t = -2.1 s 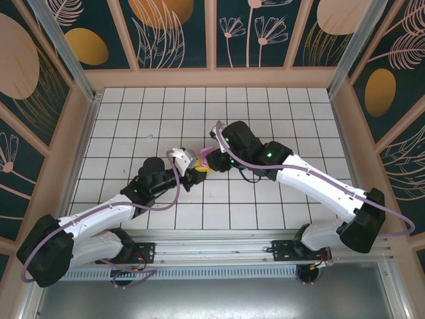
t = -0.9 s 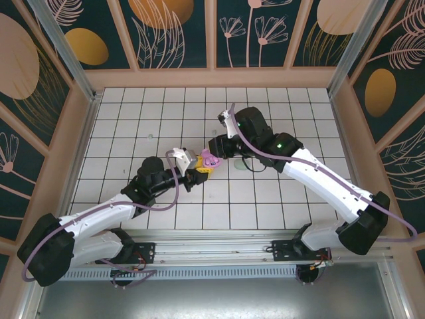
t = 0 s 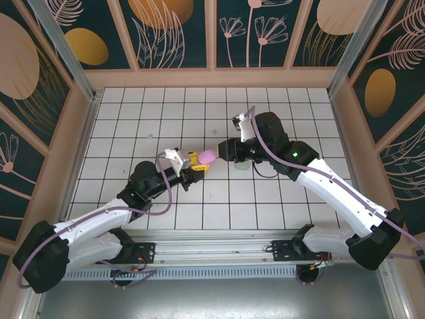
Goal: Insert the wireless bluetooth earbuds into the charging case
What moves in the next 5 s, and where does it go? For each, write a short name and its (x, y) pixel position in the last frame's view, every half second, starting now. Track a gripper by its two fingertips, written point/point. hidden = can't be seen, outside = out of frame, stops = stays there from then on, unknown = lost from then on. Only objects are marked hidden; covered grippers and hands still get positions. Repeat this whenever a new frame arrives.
pink earbud charging case: (207, 157) (206, 156) (205, 155) (202, 154) (197, 154) (171, 158) (170, 163) (169, 165) (169, 165) hidden hidden
robot's left gripper: (204, 158)/(208, 164) (204, 157)/(208, 163) (204, 156)/(207, 162) (188, 146)/(201, 159) (157, 152)/(178, 159) (145, 158)/(167, 161) (141, 161)/(164, 163) (140, 160)/(164, 163) (164, 161)/(185, 169) (192, 157)/(207, 168) (196, 156)/(212, 168)
robot's right gripper: (218, 149)/(224, 147) (211, 152)/(220, 152) (208, 154)/(211, 154) (213, 147)/(215, 148) (199, 152)/(202, 153) (172, 154)/(175, 155) (168, 162)/(173, 162) (172, 163)/(181, 163) (206, 142)/(215, 142) (243, 155)/(254, 148) (242, 168)/(250, 159)

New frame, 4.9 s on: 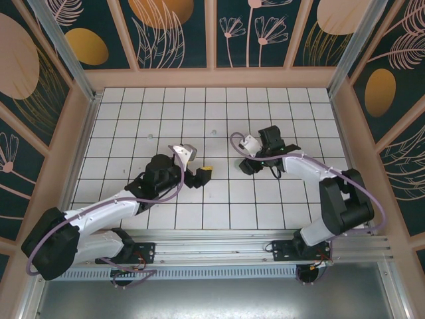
mint green earbud charging case: (242, 164) (242, 164) (234, 165) (232, 165) (227, 162) (222, 161) (219, 161) (217, 161) (215, 161) (212, 162) (210, 163)
robot's left gripper: (197, 156)/(212, 168) (194, 156)/(209, 168) (193, 158)/(208, 170) (192, 158)/(207, 170) (188, 158)/(204, 170) (187, 160)/(203, 172) (182, 158)/(199, 170) (172, 161)/(191, 167) (173, 158)/(191, 162) (172, 157)/(190, 161) (171, 154)/(189, 158)
robot's right gripper: (242, 165)/(250, 157) (242, 172)/(249, 163) (241, 171)/(247, 163) (236, 172)/(241, 163) (232, 171)/(236, 162) (226, 169)/(229, 161) (227, 164)/(229, 153) (224, 162)/(224, 150) (219, 162)/(218, 151) (216, 170)/(214, 158) (214, 173)/(213, 162)

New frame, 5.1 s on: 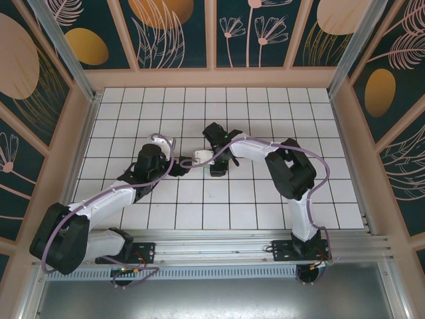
mint green earbud charging case: (210, 163) (209, 162) hidden hidden hidden hidden hidden hidden hidden (201, 158) (200, 159)
robot's left gripper: (171, 154)/(189, 158) (171, 154)/(189, 158) (167, 151)/(186, 157) (187, 147)/(198, 159) (198, 147)/(205, 158) (204, 150)/(210, 158) (206, 151)/(211, 158) (209, 153)/(211, 156) (205, 157)/(207, 160) (196, 155)/(199, 161) (197, 159)/(200, 165)
robot's right gripper: (214, 172)/(213, 161) (211, 172)/(212, 165) (212, 167)/(212, 161) (207, 152)/(209, 145) (211, 159)/(212, 152) (211, 159)/(212, 152) (211, 159)/(213, 152) (211, 161)/(213, 150) (214, 162)/(221, 142) (215, 163)/(225, 145) (208, 165)/(216, 148)

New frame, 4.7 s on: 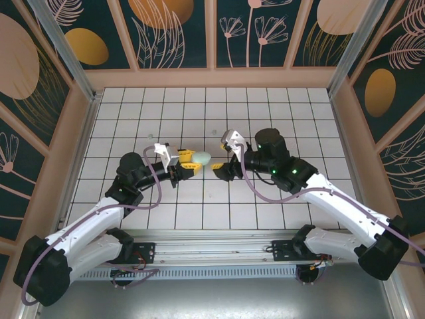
mint green earbud charging case: (201, 158) (200, 159) (199, 160) (198, 162) (201, 163) (202, 168) (203, 172) (204, 174) stops
robot's left gripper: (197, 156)/(199, 162) (196, 158)/(199, 164) (193, 155)/(196, 161) (194, 160)/(196, 166) (196, 162)/(198, 168) (199, 167)/(200, 174) (199, 170)/(200, 177) (200, 169)/(201, 176) (202, 173)/(202, 180) stops
robot's right gripper: (212, 166)/(221, 148) (206, 163)/(214, 147) (204, 159)/(212, 143) (206, 151)/(216, 137) (209, 171)/(213, 151) (204, 177)/(206, 158) (203, 179)/(204, 166) (205, 176)/(206, 164) (210, 157)/(215, 144) (206, 181)/(208, 160) (205, 183)/(207, 164)

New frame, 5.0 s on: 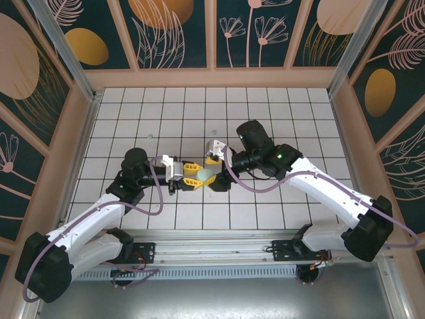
mint green earbud charging case: (206, 175) (206, 173) (205, 171) (204, 169) (203, 166) (204, 166) (205, 167) (206, 166) (205, 165) (203, 161) (200, 147)
robot's left gripper: (203, 173)/(203, 180) (203, 173)/(203, 180) (202, 169)/(202, 176) (201, 165)/(202, 176) (201, 161)/(203, 177) (203, 164)/(204, 173) (204, 166)/(204, 174) (204, 165)/(204, 173) (203, 168)/(203, 175) (201, 165)/(202, 172) (197, 153)/(198, 160)
robot's right gripper: (205, 183)/(207, 164) (208, 187)/(208, 166) (208, 181)/(208, 172) (207, 179)/(207, 171) (207, 175)/(207, 167) (208, 175)/(209, 167) (209, 176)/(211, 159) (211, 174)/(213, 159) (215, 160)/(219, 146) (218, 155)/(225, 141) (239, 131)/(251, 128)

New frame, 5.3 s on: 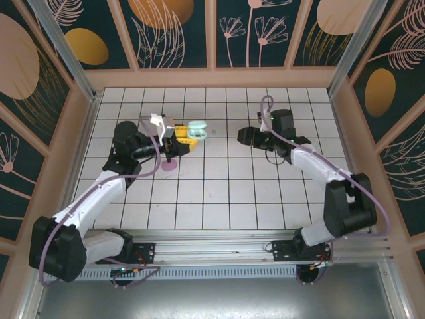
mint green earbud charging case: (197, 130) (183, 88) (178, 80) (173, 73) (173, 74) (174, 76) stops
robot's left gripper: (194, 133)/(196, 139) (180, 93)/(184, 97) (171, 79)/(176, 82) (170, 79)/(175, 82) (170, 80)/(175, 83) (171, 81)/(176, 84) (172, 82)/(176, 85) (172, 82)/(176, 85) (172, 85)/(177, 88) stops
robot's right gripper: (238, 135)/(248, 138) (215, 133)/(225, 136) (170, 125)/(176, 125) (155, 131)/(161, 132) (152, 134)/(158, 135) (149, 133)/(154, 134) (146, 134)/(150, 134) (144, 137)/(145, 137) (143, 143)/(143, 143) (146, 156)/(148, 155) (127, 145)/(134, 141)

